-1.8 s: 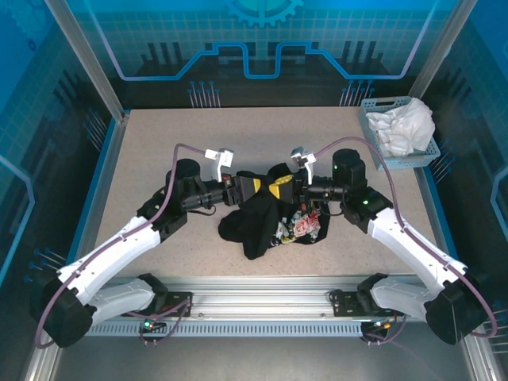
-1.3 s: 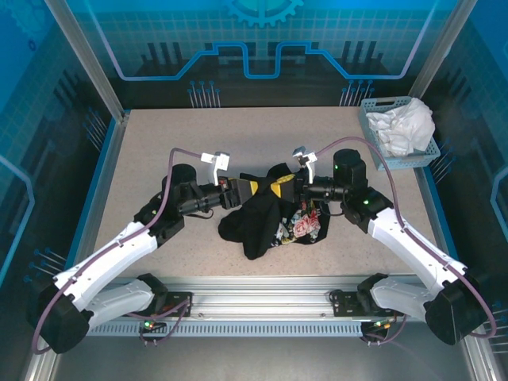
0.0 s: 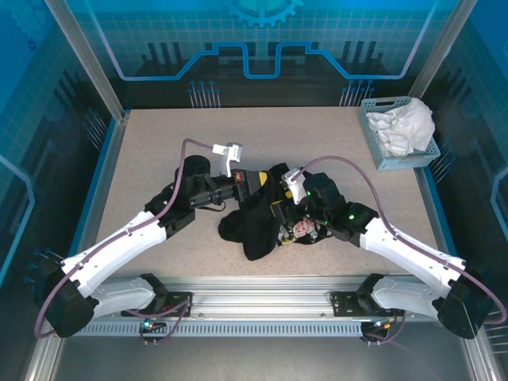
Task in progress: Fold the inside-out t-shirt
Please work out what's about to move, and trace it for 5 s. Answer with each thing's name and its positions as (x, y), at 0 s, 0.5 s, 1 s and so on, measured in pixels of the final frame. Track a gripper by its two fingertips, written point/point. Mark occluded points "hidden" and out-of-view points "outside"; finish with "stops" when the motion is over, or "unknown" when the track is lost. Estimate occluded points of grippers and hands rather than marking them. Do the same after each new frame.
robot's left gripper: (265, 176)/(266, 176) (260, 172)/(260, 172) (261, 171)/(261, 171) (259, 169)/(259, 169) (257, 167)/(257, 167) (239, 157)/(239, 157) (237, 171)/(245, 171) (243, 188)/(252, 189) (250, 190)/(258, 193) (260, 187)/(260, 187) (260, 181)/(260, 181)
robot's right gripper: (274, 204)/(287, 195) (291, 179)/(297, 175) (269, 204)/(280, 193) (249, 213)/(262, 204) (258, 194)/(262, 193) (267, 191)/(267, 191) (263, 192)/(264, 192) (264, 191)/(264, 191) (264, 194)/(264, 194) (282, 182)/(288, 179) (269, 210)/(281, 201)

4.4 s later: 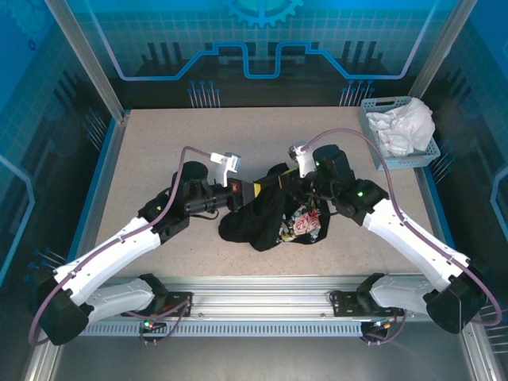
robot's left gripper: (259, 187)/(259, 188) (260, 182)/(260, 182) (260, 180)/(260, 180) (245, 169)/(245, 169) (244, 168)/(246, 168) (232, 177)/(243, 177) (229, 206)/(243, 208) (244, 210)/(253, 212) (250, 201)/(250, 201) (245, 160)/(245, 161) (252, 163)/(252, 163)
robot's right gripper: (281, 177)/(285, 175) (273, 206)/(284, 198) (260, 202)/(273, 195) (276, 188)/(276, 188) (261, 199)/(261, 199) (262, 200)/(262, 199) (270, 200)/(270, 199) (271, 199)/(271, 199) (273, 203)/(273, 203) (262, 229)/(265, 219) (262, 197)/(273, 178)

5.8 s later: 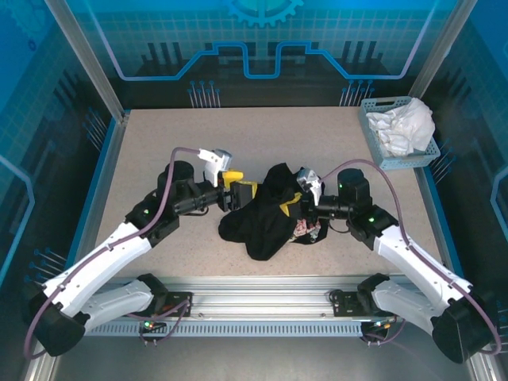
robot's left gripper: (243, 176)/(256, 185) (243, 195)/(258, 200) (236, 196)/(252, 200) (229, 198)/(246, 202) (213, 194)/(232, 195) (197, 197)/(214, 194) (214, 213)/(231, 213) (207, 213)/(225, 212) (219, 215)/(236, 217) (229, 214)/(246, 218) (216, 202)/(234, 205)
robot's right gripper: (281, 204)/(282, 203) (295, 211)/(305, 206) (304, 195)/(321, 190) (268, 196)/(274, 193) (256, 173)/(256, 173) (259, 216)/(263, 212) (271, 221)/(281, 214) (259, 216)/(262, 214) (279, 231)/(279, 231) (289, 222)/(289, 222) (287, 196)/(287, 195)

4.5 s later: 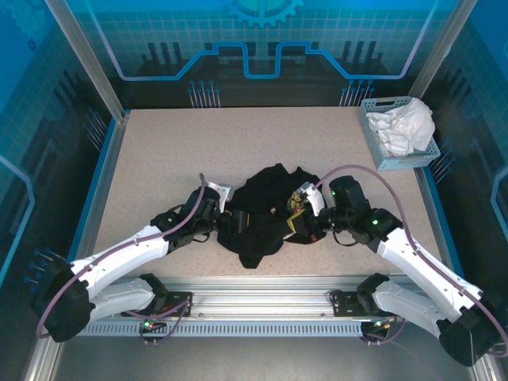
robot's left gripper: (229, 214)/(246, 218) (216, 202)/(234, 205) (226, 209)/(242, 212) (209, 198)/(227, 201) (214, 201)/(232, 203) (244, 229)/(249, 231) (213, 220)/(217, 220) (207, 215)/(225, 217) (248, 201)/(264, 210) (259, 204)/(264, 208) (258, 195)/(259, 195)
robot's right gripper: (289, 222)/(289, 222) (287, 196)/(287, 195) (287, 209)/(287, 209) (260, 174)/(260, 174) (256, 175)/(263, 173) (287, 205)/(297, 203) (261, 230)/(262, 229) (257, 216)/(265, 209) (289, 203)/(304, 198) (294, 206)/(309, 202) (293, 205)/(311, 200)

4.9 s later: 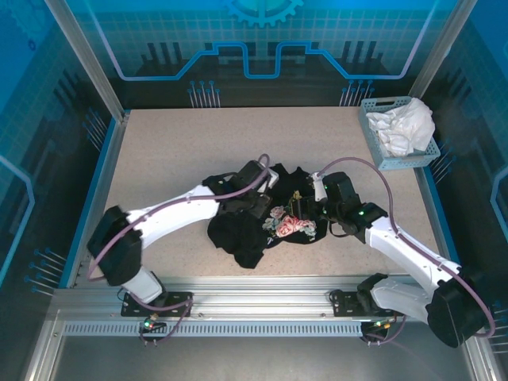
black t-shirt with floral print: (267, 215) (264, 213) (256, 190) (255, 179) (264, 204) (265, 206) (264, 206) (253, 190) (238, 171) (230, 187) (230, 203)
robot's left gripper: (262, 201)/(262, 201) (230, 183)/(231, 183) (196, 158)/(196, 158) (177, 124)/(177, 124) (193, 176)/(193, 176) (192, 181)/(192, 181) (189, 179)/(189, 179) (180, 170)/(180, 170) (112, 94)/(112, 94) (128, 125)/(129, 125) (150, 153)/(150, 153)
robot's right gripper: (295, 205)/(311, 201) (277, 184)/(296, 179) (288, 169)/(288, 169) (327, 164)/(339, 162) (300, 192)/(320, 190) (289, 173)/(303, 171) (291, 175)/(295, 174) (313, 141)/(313, 141) (359, 103)/(359, 103) (326, 155)/(326, 156) (298, 184)/(299, 184)

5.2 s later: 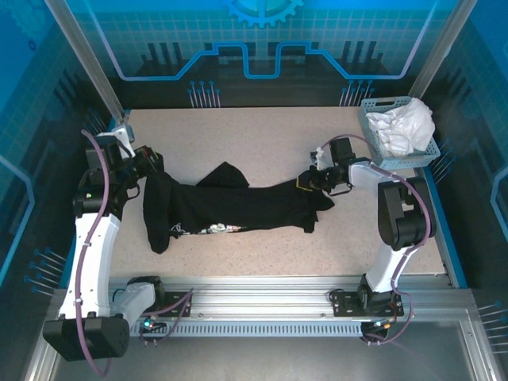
black t-shirt with floral print: (230, 204) (232, 193) (234, 183) (236, 172) (248, 168) (250, 144) (232, 126) (242, 166) (246, 168) (251, 171) (252, 172)
robot's left gripper: (151, 153)/(151, 153) (152, 153)/(152, 153) (152, 153)/(153, 153) (125, 104)/(125, 104) (110, 86)/(111, 86) (118, 37)/(118, 37) (17, 64)/(18, 64) outside (167, 74)/(182, 68) (218, 122)/(234, 119) (276, 213)/(285, 227)
robot's right gripper: (297, 185)/(299, 186) (297, 190)/(302, 192) (300, 191)/(301, 191) (349, 118)/(350, 118) (390, 109)/(391, 108) (378, 56)/(378, 56) (442, 85)/(443, 85) (418, 53)/(418, 53) (335, 73)/(344, 74) (318, 148)/(331, 147) (315, 216)/(327, 215)

